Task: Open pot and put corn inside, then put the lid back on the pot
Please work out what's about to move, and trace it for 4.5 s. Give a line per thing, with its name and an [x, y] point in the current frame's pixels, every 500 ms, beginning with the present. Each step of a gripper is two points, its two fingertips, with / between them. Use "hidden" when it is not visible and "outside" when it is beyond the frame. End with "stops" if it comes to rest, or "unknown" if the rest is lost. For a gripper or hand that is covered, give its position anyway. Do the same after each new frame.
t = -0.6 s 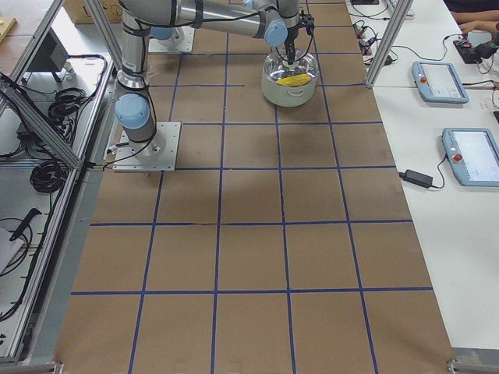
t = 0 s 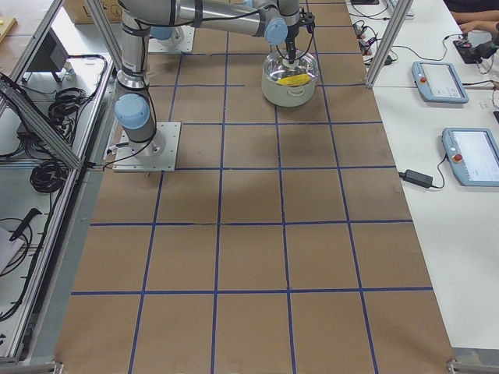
robot's right gripper: [289, 52]/[291, 63] [291, 50]/[294, 63] [294, 51]/[296, 66] [290, 50]/[290, 66] [291, 53]/[289, 68] [277, 62]/[273, 78] [272, 64]/[267, 81] [275, 59]/[271, 76] stops

